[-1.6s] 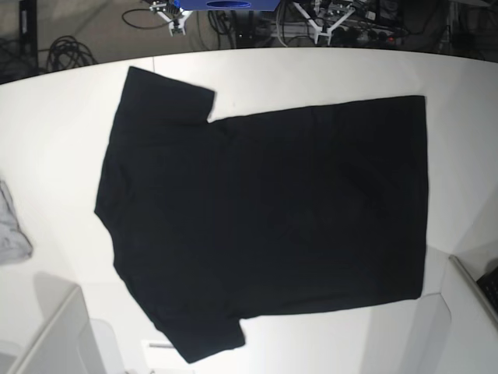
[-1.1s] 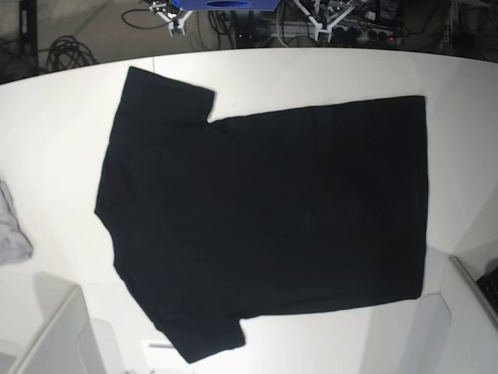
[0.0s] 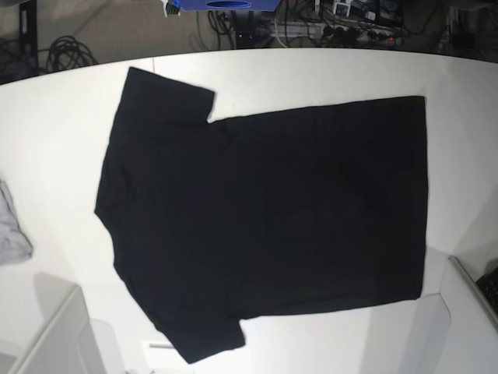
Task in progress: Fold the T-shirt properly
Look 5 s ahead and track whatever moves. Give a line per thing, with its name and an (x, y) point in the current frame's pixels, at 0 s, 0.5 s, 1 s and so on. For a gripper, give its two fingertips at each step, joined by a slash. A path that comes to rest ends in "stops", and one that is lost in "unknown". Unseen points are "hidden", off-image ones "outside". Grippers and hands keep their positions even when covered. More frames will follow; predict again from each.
robot's left gripper: outside outside (415, 43)/(415, 43) (460, 65)/(451, 68) (454, 68)/(429, 73) (453, 73)/(433, 83) (455, 89)/(435, 97) (452, 86)/(434, 96) (434, 101)/(416, 111) (413, 117)/(396, 126) (404, 120)/(402, 121)
robot's right gripper: outside outside (102, 54)/(102, 54) (119, 118)/(107, 110) (109, 119)/(99, 103) (117, 123)/(108, 108) (127, 122)/(115, 110) (142, 119)/(135, 112) (141, 114)/(141, 114) stops

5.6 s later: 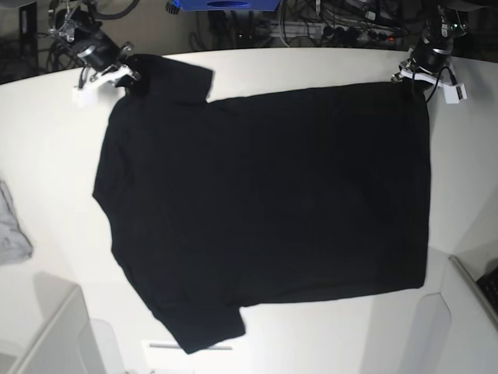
black T-shirt: (263, 197) (263, 188) (262, 178) (263, 187) (264, 198) (266, 209) (268, 213) (269, 216) stops
robot's left gripper: (406, 105)/(406, 105) (409, 90)/(409, 90) (408, 88)/(408, 88) (417, 110)/(417, 110) (425, 129)/(424, 129) (422, 141)/(422, 141) (424, 147)/(424, 147) (426, 163)/(426, 163) (427, 170)/(427, 170) (427, 179)/(427, 179) (426, 177)/(426, 177)
robot's right gripper: (137, 97)/(136, 96) (139, 78)/(138, 77) (141, 85)/(140, 85) (135, 121)/(134, 121) (135, 152)/(134, 152) (137, 170)/(137, 170) (139, 191)/(138, 190) (153, 207)/(152, 206) (152, 212)/(151, 211) (150, 214)/(150, 214) (150, 210)/(149, 209)

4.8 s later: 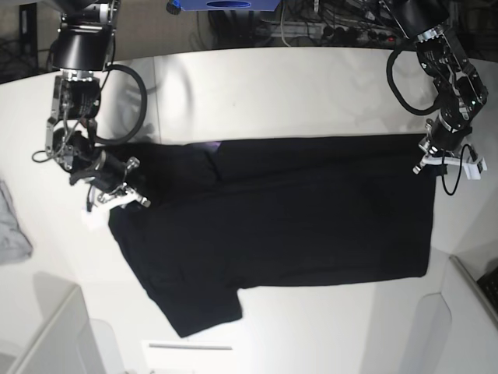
black T-shirt: (268, 218) (268, 218) (268, 218) (268, 218) (268, 218) (268, 218) (268, 218) (268, 217) (272, 209) (273, 188) (272, 167)
robot's left gripper: (426, 177)/(426, 177) (438, 178)/(420, 197) (474, 149)/(452, 168) (456, 106)/(438, 125) (445, 140)/(429, 159) (435, 152)/(417, 170) (432, 156)/(417, 175) (423, 157)/(422, 158) (432, 154)/(431, 155) (435, 128)/(434, 128) (434, 106)/(433, 106)
robot's right gripper: (150, 212)/(149, 212) (149, 214)/(142, 207) (111, 201)/(102, 189) (122, 159)/(111, 137) (122, 146)/(114, 122) (116, 160)/(109, 136) (113, 174)/(108, 150) (107, 164)/(106, 158) (103, 163)/(103, 162) (94, 141)/(94, 140) (96, 111)/(95, 110)

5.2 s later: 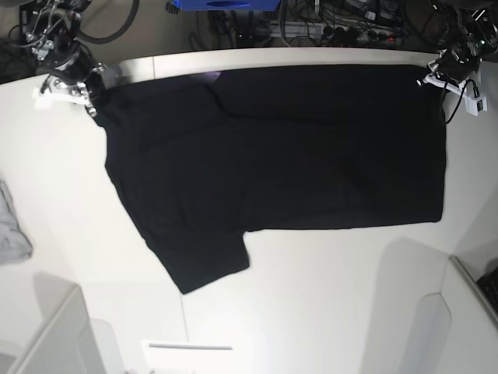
black T-shirt: (272, 159) (272, 152) stops
robot's left gripper: (434, 97)/(432, 97) (433, 89)/(432, 90) (441, 86)/(426, 93) (482, 87)/(463, 99) outside/(485, 133) (493, 150)/(470, 160) (479, 155)/(479, 155) (487, 150)/(472, 157) (491, 152)/(476, 159) (491, 152)/(476, 158) (489, 171)/(469, 178)
robot's right gripper: (94, 108)/(94, 107) (95, 96)/(95, 95) (100, 101)/(97, 88) (68, 102)/(65, 84) (76, 160)/(69, 142) (107, 222)/(98, 207) (101, 254)/(86, 238) (151, 266)/(126, 253) (170, 261)/(143, 253) (175, 260)/(155, 254) (163, 254)/(163, 254)

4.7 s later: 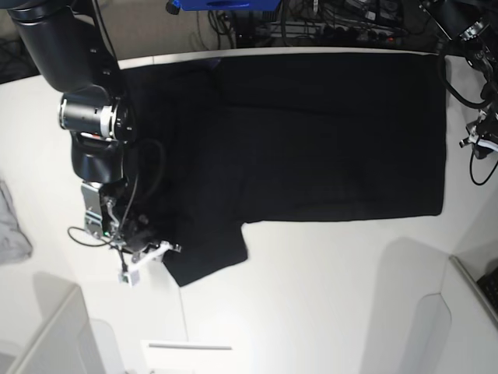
black T-shirt: (272, 149) (272, 149) (272, 149) (272, 149) (272, 149) (271, 149) (270, 148) (269, 144) (265, 136) (263, 126) (262, 118)
robot's left gripper: (491, 152)/(475, 159) (489, 178)/(460, 191) (454, 199)/(427, 213) (453, 210)/(425, 222) (437, 218)/(420, 224) (427, 215)/(426, 215) (429, 217)/(428, 218) (442, 201)/(441, 201) (438, 179)/(437, 179) (444, 156)/(443, 157) (446, 145)/(445, 145)
robot's right gripper: (169, 258)/(156, 254) (163, 254)/(163, 254) (163, 253)/(162, 253) (163, 253)/(162, 253) (163, 253)/(162, 253) (154, 258)/(154, 258) (148, 255)/(147, 255) (142, 243)/(142, 243) (129, 229)/(129, 229) (126, 217)/(126, 217) (123, 200)/(122, 201)

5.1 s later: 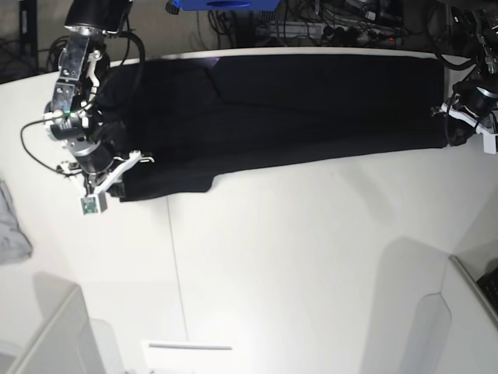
black T-shirt: (262, 117) (262, 111) (262, 108) (263, 106) (264, 104) (264, 104) (264, 104) (262, 115) (256, 140) (255, 145) (255, 145)
robot's left gripper: (450, 145)/(449, 145) (449, 142)/(448, 142) (448, 134)/(447, 135) (445, 123)/(444, 123) (443, 110)/(442, 110) (452, 107)/(435, 108) (433, 114)/(433, 114) (417, 109)/(417, 109) (414, 141)/(414, 141) (438, 158)/(438, 158) (454, 129)/(428, 144)
robot's right gripper: (122, 200)/(121, 200) (100, 181)/(100, 181) (110, 155)/(110, 155) (102, 139)/(101, 138) (104, 120)/(103, 120) (109, 115)/(97, 113) (113, 120)/(112, 120) (119, 125)/(119, 125) (107, 160)/(107, 160) (102, 168)/(102, 168) (145, 160)/(145, 160)

